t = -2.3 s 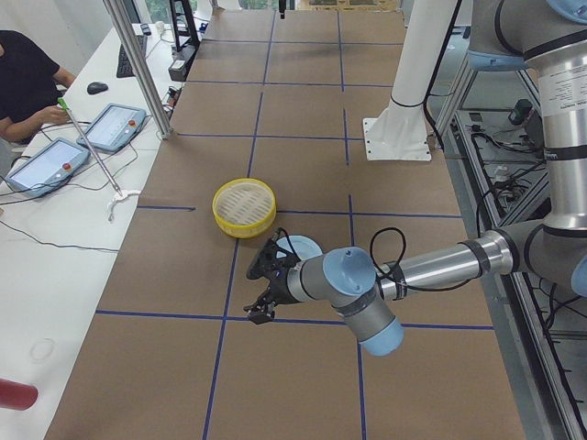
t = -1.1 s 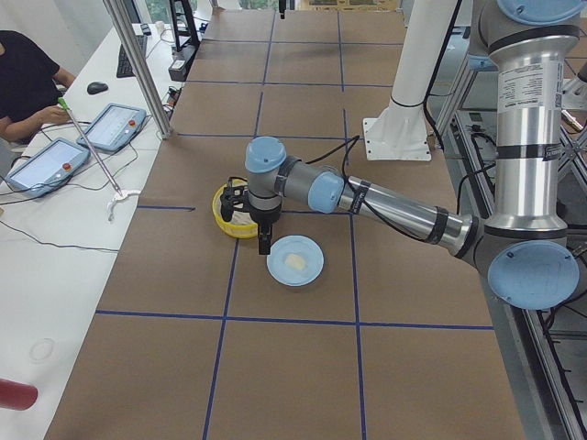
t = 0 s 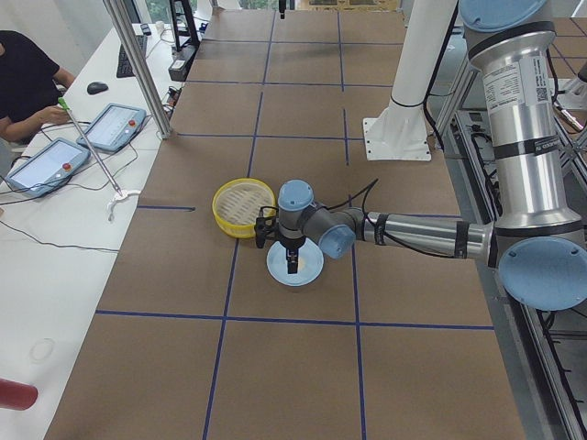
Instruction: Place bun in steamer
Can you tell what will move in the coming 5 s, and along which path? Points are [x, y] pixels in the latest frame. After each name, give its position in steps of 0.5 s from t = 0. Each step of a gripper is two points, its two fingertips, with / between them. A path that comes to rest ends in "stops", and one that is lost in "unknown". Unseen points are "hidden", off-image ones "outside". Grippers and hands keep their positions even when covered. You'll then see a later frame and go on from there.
cream-colored bun: [295, 262] [295, 262] [295, 262] [295, 262] [295, 262] [295, 261] [295, 256] [295, 237] [278, 220] [258, 202] [242, 189]
robot's left gripper: [291, 271]/[290, 246] [295, 273]/[295, 249] [296, 272]/[296, 248] [296, 274]/[296, 251] [296, 273]/[296, 257] [295, 267]/[295, 261] [295, 261]/[295, 256] [297, 241]/[297, 236] [267, 211]/[268, 207] [245, 190]/[245, 186] [244, 193]/[244, 189]

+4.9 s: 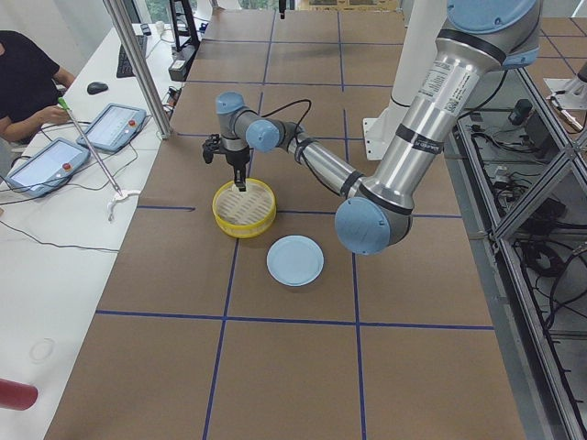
cream-colored bun: [241, 188] [244, 196] [247, 203] stops
robot's left gripper: [243, 192]/[243, 188] [246, 200]/[247, 196] [248, 207]/[249, 203] [248, 210]/[249, 197] [235, 200]/[238, 182] [212, 186]/[220, 166] [211, 238]/[226, 213] [243, 304]/[253, 274] [248, 329]/[254, 295] [247, 338]/[252, 303] [254, 339]/[258, 304]

